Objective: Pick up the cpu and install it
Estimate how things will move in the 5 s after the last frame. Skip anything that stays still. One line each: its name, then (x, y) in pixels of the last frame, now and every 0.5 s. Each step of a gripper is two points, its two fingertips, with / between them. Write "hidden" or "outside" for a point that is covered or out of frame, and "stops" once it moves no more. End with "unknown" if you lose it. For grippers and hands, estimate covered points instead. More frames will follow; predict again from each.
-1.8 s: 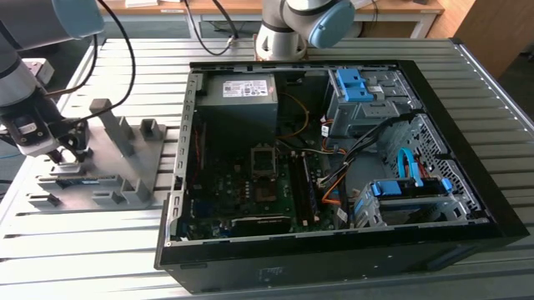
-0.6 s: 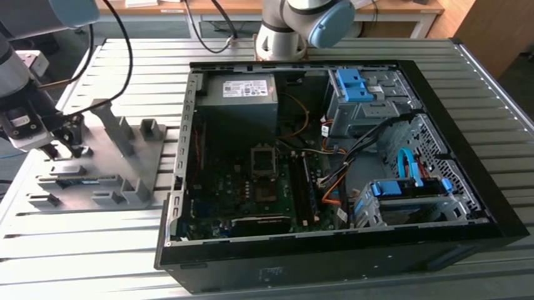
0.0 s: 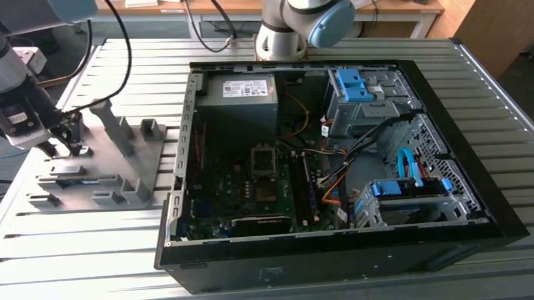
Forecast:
square silver CPU chip: (62, 150) (59, 148) (57, 146) (56, 144) (55, 143) (53, 142) (52, 140) (52, 139) (50, 138) stops
gripper: (79, 156)/(59, 158) (77, 154)/(57, 155) (76, 152)/(55, 154) (75, 151)/(53, 152) (74, 150)/(52, 151) (72, 149)/(51, 150) (71, 148)/(50, 149) (70, 146)/(48, 148) (69, 145)/(47, 146) stops

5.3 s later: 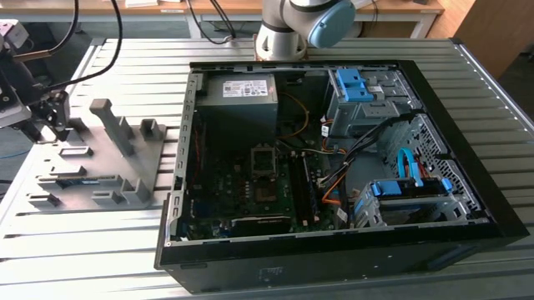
square silver CPU chip: (48, 134) (47, 133) (45, 131) (43, 130) (40, 126) (37, 123) (35, 121) (34, 119) (30, 116) (23, 109) (15, 101)
gripper: (66, 142)/(44, 143) (65, 141)/(43, 142) (63, 139)/(41, 140) (62, 137)/(39, 139) (59, 134)/(36, 136) (57, 132)/(33, 133) (54, 129)/(31, 131) (52, 127)/(28, 128) (52, 126)/(28, 128) (45, 119)/(20, 121) (36, 110)/(10, 111)

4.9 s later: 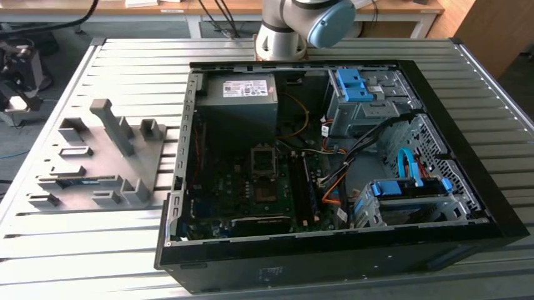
square silver CPU chip: (18, 103) (7, 92) hidden hidden hidden hidden (23, 77) (40, 76) (57, 76) (73, 76) (89, 76)
gripper: (38, 112)/(12, 113) (28, 101)/(2, 103) (18, 90)/outside (16, 87)/outside (17, 87)/outside (30, 87)/(2, 88) (46, 87)/(18, 88) (62, 86)/(34, 87) (78, 85)/(50, 87) (93, 85)/(66, 86) (109, 84)/(82, 85)

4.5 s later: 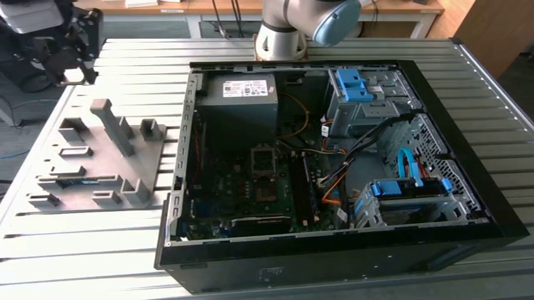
square silver CPU chip: (73, 76) (89, 76) (105, 75) (120, 75) (132, 75) (145, 75) (157, 75) (167, 75) (178, 74) (189, 74) (201, 74)
gripper: (93, 85)/(66, 86) (109, 84)/(82, 85) (122, 84)/(96, 85) (137, 83)/(111, 84) (151, 82)/(124, 83) (163, 82)/(136, 83) (173, 81)/(148, 83) (184, 81)/(158, 82) (195, 81)/(169, 82) (205, 80)/(179, 81) (214, 80)/(189, 81)

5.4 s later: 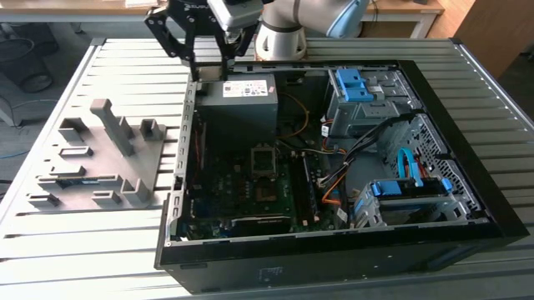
square silver CPU chip: (210, 74) (221, 74) (232, 73) (242, 73) (252, 73) (263, 73) (273, 73) (281, 73) (285, 73) (286, 73) (286, 79)
gripper: (222, 80)/(197, 81) (233, 79)/(208, 80) (244, 79)/(220, 80) (255, 78)/(230, 79) (264, 78)/(240, 79) (274, 78)/(249, 79) (283, 77)/(259, 78) (292, 77)/(268, 78) (297, 77)/(274, 78) (297, 77)/(274, 78) (298, 83)/(274, 84)

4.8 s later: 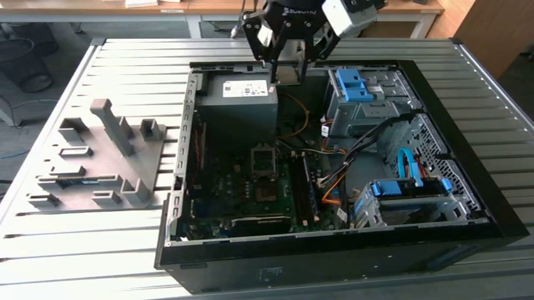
square silver CPU chip: (286, 76) (287, 84) (287, 91) (287, 98) (287, 106) (287, 114) (287, 121) (287, 127) (287, 132) (287, 137) (287, 142)
gripper: (298, 80)/(274, 81) (299, 88)/(275, 89) (299, 96)/(275, 97) (299, 103)/(275, 104) (299, 110)/(275, 111) (299, 116)/(276, 118) (299, 123)/(276, 125) (299, 129)/(276, 130) (299, 135)/(276, 136) (298, 140)/(276, 142) (298, 145)/(276, 147)

